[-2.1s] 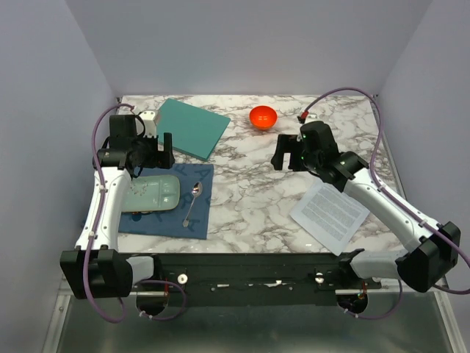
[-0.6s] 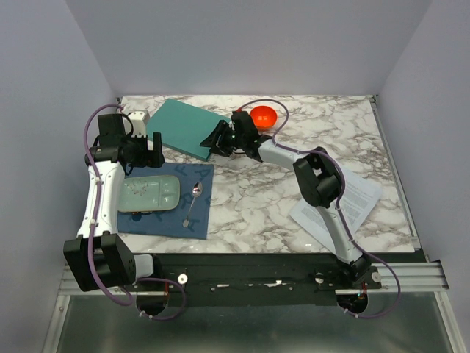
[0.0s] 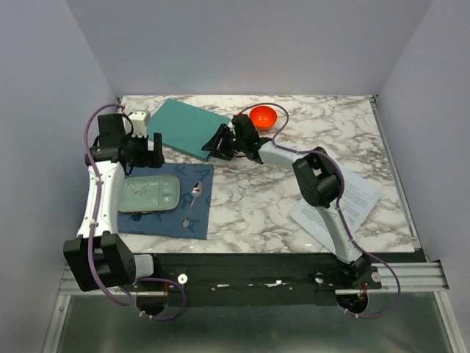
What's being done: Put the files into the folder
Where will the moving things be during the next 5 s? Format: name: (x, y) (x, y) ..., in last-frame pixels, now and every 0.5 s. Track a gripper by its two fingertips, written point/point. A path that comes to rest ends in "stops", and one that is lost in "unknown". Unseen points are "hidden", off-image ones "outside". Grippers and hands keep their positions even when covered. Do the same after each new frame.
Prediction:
teal folder: (187, 129) (187, 129) (187, 129) (188, 129) (201, 137) (231, 158) (249, 172) (248, 179) stops
robot's left gripper: (139, 157)/(163, 160) (139, 157)/(163, 160) (138, 159)/(162, 162) (136, 161)/(161, 165) (135, 166)/(160, 170) (135, 170)/(160, 174) (143, 170)/(167, 175) (144, 171)/(168, 175) (184, 182)/(205, 194) (196, 167)/(215, 179) (192, 168)/(212, 175)
robot's right gripper: (202, 150)/(210, 156) (201, 152)/(209, 158) (201, 153)/(205, 157) (202, 157)/(202, 157) (216, 158)/(216, 158) (249, 186)/(249, 186) (253, 217)/(265, 222) (252, 200)/(272, 202) (279, 170)/(296, 176) (281, 159)/(293, 164) (279, 161)/(289, 165)

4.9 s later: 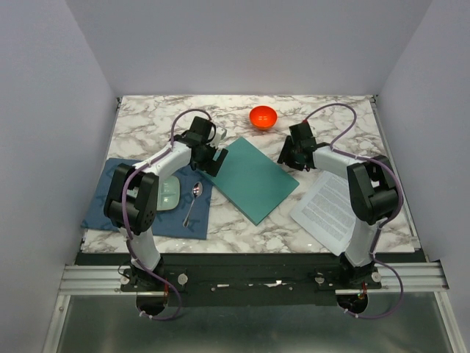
teal folder: (248, 179) (249, 179) (254, 185) (261, 190) stops
robot's left gripper: (195, 163)/(215, 173) (196, 172)/(216, 177) (202, 169)/(221, 175) (220, 167)/(238, 175) (215, 160)/(233, 169) (204, 139)/(224, 149) (203, 138)/(222, 147) (204, 147)/(222, 158) (195, 135)/(215, 145) (207, 137)/(226, 147) (210, 144)/(228, 154)
robot's right gripper: (279, 161)/(290, 165) (280, 162)/(288, 165) (286, 178)/(292, 181) (289, 196)/(298, 201) (286, 203)/(300, 210) (264, 233)/(274, 240) (251, 226)/(258, 234) (249, 222)/(255, 230) (249, 228)/(255, 235) (252, 227)/(258, 235) (257, 225)/(262, 232)

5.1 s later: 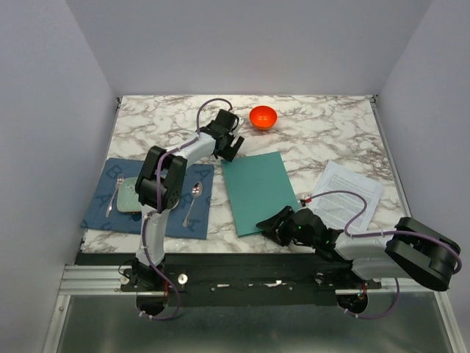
teal folder: (260, 193) (256, 191) (252, 184) (252, 173) (247, 177) (237, 187) (233, 190) (231, 192) (229, 194) (232, 195) (238, 195)
robot's left gripper: (209, 146)/(227, 157) (208, 148)/(226, 159) (214, 152)/(231, 164) (213, 142)/(232, 155) (166, 136)/(192, 141) (159, 161)/(183, 161) (163, 166)/(186, 164) (164, 171)/(187, 170) (183, 177)/(200, 179) (189, 175)/(191, 176) (206, 177)/(208, 178)
robot's right gripper: (258, 224)/(262, 231) (258, 220)/(261, 226) (252, 207)/(252, 207) (255, 198)/(255, 198) (232, 216)/(232, 216) (215, 226)/(215, 226) (211, 228)/(211, 228) (208, 227)/(208, 227) (204, 229)/(204, 229) (210, 228)/(223, 220) (285, 216)/(301, 219)

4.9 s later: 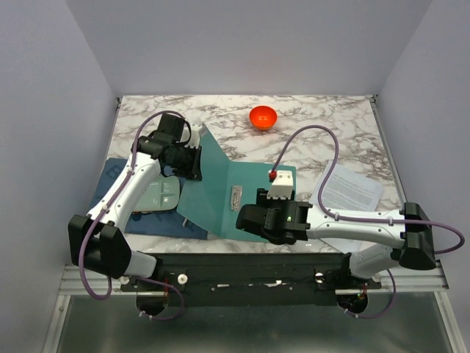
teal folder: (236, 194) (242, 197) (246, 199) (254, 202) (258, 206) (259, 207) (258, 209) stops
robot's left gripper: (199, 178)/(202, 178) (211, 175)/(213, 175) (216, 175)/(218, 175) (220, 183)/(222, 184) (213, 199)/(230, 202) (208, 189)/(226, 195) (203, 187)/(222, 195) (189, 166)/(211, 176) (189, 164)/(211, 174) (189, 169)/(210, 179) (186, 172)/(208, 181)
robot's right gripper: (263, 205)/(279, 206) (302, 225)/(316, 230) (298, 218)/(312, 223) (298, 213)/(311, 217) (302, 214)/(312, 216) (298, 217)/(305, 217) (299, 218)/(301, 218) (300, 219)/(304, 219) (301, 218)/(301, 218) (265, 216)/(265, 216) (254, 223)/(254, 223)

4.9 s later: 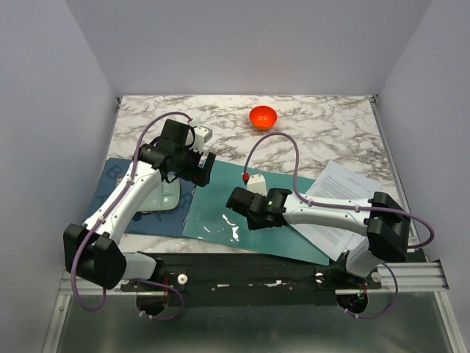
printed paper sheet: (334, 207) (334, 207) (334, 207) (334, 207) (333, 207) (307, 210) (285, 211) (275, 212) (274, 212) (273, 211) (269, 210)
robot's left gripper: (187, 171)/(209, 181) (184, 172)/(206, 182) (183, 173)/(205, 182) (183, 174)/(205, 184) (183, 177)/(205, 187) stops
robot's right gripper: (255, 222)/(255, 222) (253, 213)/(268, 211) (281, 224)/(295, 223) (287, 222)/(293, 221) (289, 220)/(289, 220) (266, 217)/(266, 217) (238, 232)/(241, 231) (265, 207)/(277, 207) (285, 206)/(304, 214) (288, 207)/(306, 217) (282, 204)/(299, 213)

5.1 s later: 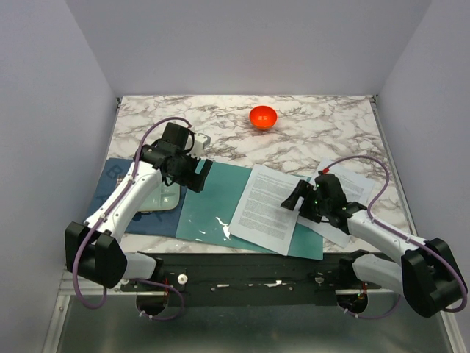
printed paper sheet: (268, 210) (267, 210) (263, 209) (261, 194) (252, 181) (242, 185) (235, 186) (232, 195) (227, 190) (221, 200) (221, 201)
robot's left gripper: (180, 177)/(202, 188) (179, 180)/(200, 191) (176, 187)/(197, 198) (162, 188)/(184, 198) (159, 189)/(181, 198) (159, 189)/(180, 198) (158, 189)/(180, 198) (158, 188)/(179, 198) (149, 200)/(169, 213) (151, 202)/(170, 216) (156, 203)/(174, 218)
robot's right gripper: (283, 205)/(299, 213) (285, 209)/(296, 215) (289, 213)/(290, 214) (281, 186)/(281, 186) (266, 178)/(266, 178) (255, 190)/(255, 190) (251, 183)/(251, 183) (250, 191)/(250, 191) (247, 187)/(247, 187) (239, 197)/(239, 197) (243, 201)/(247, 201)

